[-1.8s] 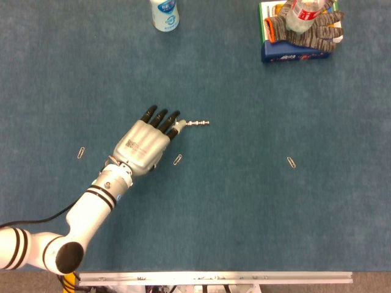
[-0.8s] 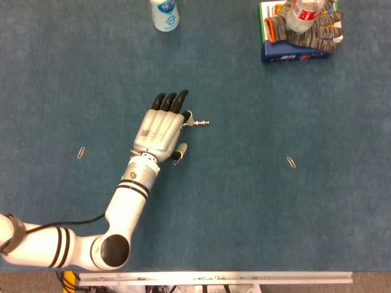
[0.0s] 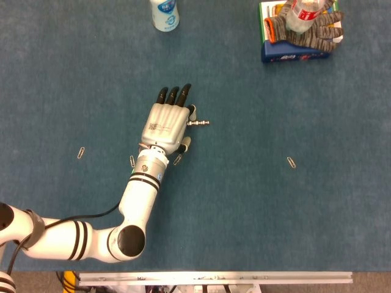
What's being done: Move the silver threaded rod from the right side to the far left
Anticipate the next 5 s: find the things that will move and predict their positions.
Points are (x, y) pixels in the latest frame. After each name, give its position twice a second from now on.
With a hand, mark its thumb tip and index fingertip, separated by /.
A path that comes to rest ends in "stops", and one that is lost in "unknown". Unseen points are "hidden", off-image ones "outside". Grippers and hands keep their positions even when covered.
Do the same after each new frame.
five-fingered robot hand: (188, 138)/(193, 120) (190, 136)/(194, 118) (189, 133)/(193, 116) (186, 131)/(190, 115) (188, 133)/(190, 117) (192, 133)/(193, 118) (195, 131)/(196, 118) (196, 130)/(196, 119) (195, 126)/(196, 119) stops

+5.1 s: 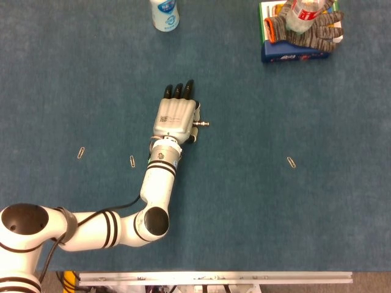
silver threaded rod: (192, 123) (192, 123) (192, 125) (192, 127) (193, 128) (191, 126) (186, 130) (176, 138) (157, 139) (149, 145) (143, 151)
five-fingered robot hand: (195, 127)/(197, 121) (194, 127)/(196, 121) (194, 128)/(195, 123) (194, 130)/(196, 125) (195, 130)/(196, 126) (192, 129)/(193, 124) (187, 132)/(188, 127) (177, 140)/(178, 135) (159, 141)/(159, 136) (152, 148)/(152, 142) (146, 153)/(146, 147)

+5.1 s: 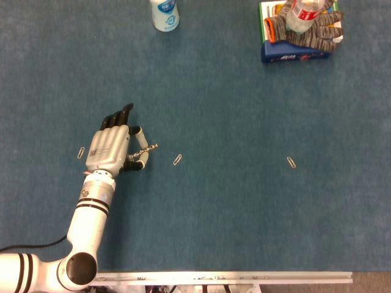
silver threaded rod: (142, 151) (126, 143) (106, 138) (103, 141) (99, 144) (97, 145) (96, 145) (93, 145) (85, 142) (64, 133) (67, 139)
metal paper clip: (81, 153) hidden hidden hidden hidden (81, 153) (81, 153) (79, 152) (73, 149) (51, 140) (51, 143)
five-fingered robot hand: (145, 153)/(145, 148) (129, 145)/(128, 140) (109, 140)/(108, 135) (107, 142)/(106, 137) (103, 144)/(102, 140) (101, 146)/(100, 141) (99, 146)/(98, 142) (96, 145)/(95, 141) (89, 143)/(88, 138) (62, 135)/(60, 127) (44, 141)/(40, 121)

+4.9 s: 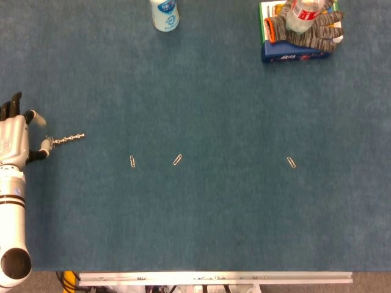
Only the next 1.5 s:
five-fingered robot hand: (47, 140)/(45, 125) (29, 146)/(23, 114) (10, 161)/(8, 126) outside

